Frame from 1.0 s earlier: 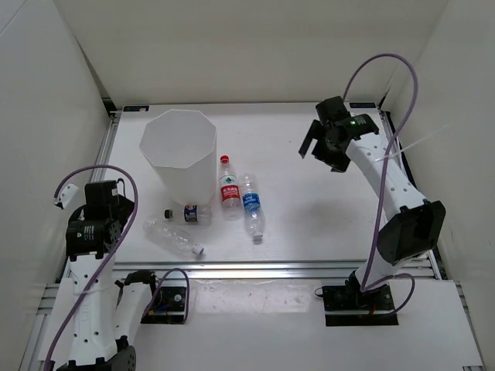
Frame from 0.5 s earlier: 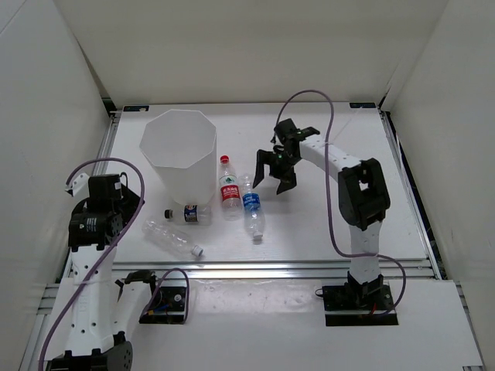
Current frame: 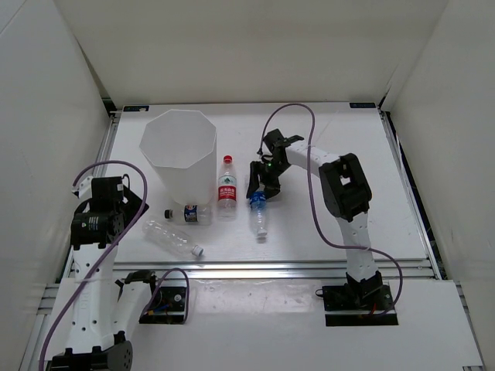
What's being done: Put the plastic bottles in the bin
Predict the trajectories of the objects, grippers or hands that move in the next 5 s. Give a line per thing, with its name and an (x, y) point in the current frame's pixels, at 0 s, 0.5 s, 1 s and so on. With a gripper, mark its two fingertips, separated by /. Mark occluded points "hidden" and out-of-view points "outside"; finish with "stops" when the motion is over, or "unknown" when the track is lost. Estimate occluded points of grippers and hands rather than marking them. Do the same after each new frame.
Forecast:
blue-label plastic bottle: (258, 206) (261, 105) (190, 121) (191, 154) hidden hidden hidden hidden hidden hidden hidden
clear unlabeled plastic bottle: (172, 237) (172, 237) (172, 237) (173, 237) (175, 235) (162, 219) (170, 193) (194, 161) hidden hidden hidden
red-label plastic bottle: (227, 189) (227, 189) (227, 189) (227, 189) (228, 189) (227, 189) (226, 189) (226, 189) (230, 189) (230, 189) (249, 183)
robot's left gripper: (117, 231)/(140, 208) (131, 239)/(150, 216) (147, 238)/(164, 215) (157, 255)/(173, 232) (161, 249)/(173, 225) (166, 246)/(172, 233) (105, 141)/(113, 125) (135, 118)/(161, 98) (129, 195)/(148, 172) (154, 233)/(165, 208) (169, 243)/(172, 218)
robot's right gripper: (248, 197)/(260, 201) (251, 109)/(265, 113) (178, 97)/(197, 93) (232, 72)/(265, 59) (239, 131)/(268, 117) (257, 136)/(287, 122) (255, 150)/(283, 137) (265, 142)/(288, 144) (236, 167)/(252, 175) (218, 180)/(233, 188) (252, 188)/(262, 193)

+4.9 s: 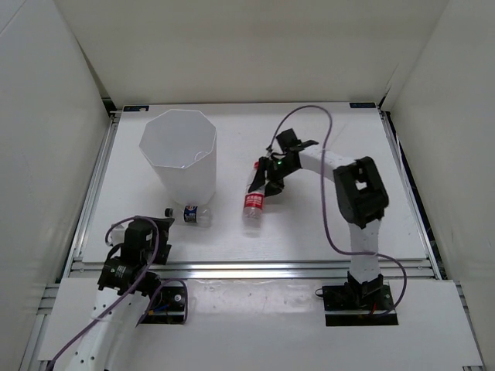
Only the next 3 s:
red-label plastic bottle: (254, 194) (204, 90) (188, 146) (189, 150) stops
small black-label plastic bottle: (189, 214) (189, 214) (189, 214) (189, 214) (191, 221) (159, 146) (170, 143)
robot's left gripper: (169, 244)/(172, 218) (174, 237)/(178, 211) (176, 234)/(181, 208) (180, 231)/(184, 206) (187, 230)/(190, 213) (144, 151)/(150, 133) (136, 137)/(160, 115)
robot's right gripper: (249, 191)/(258, 197) (205, 65)/(221, 65) (217, 117)/(242, 113) (249, 136)/(274, 128) (249, 149)/(273, 141) (250, 154)/(273, 148) (255, 149)/(280, 144)

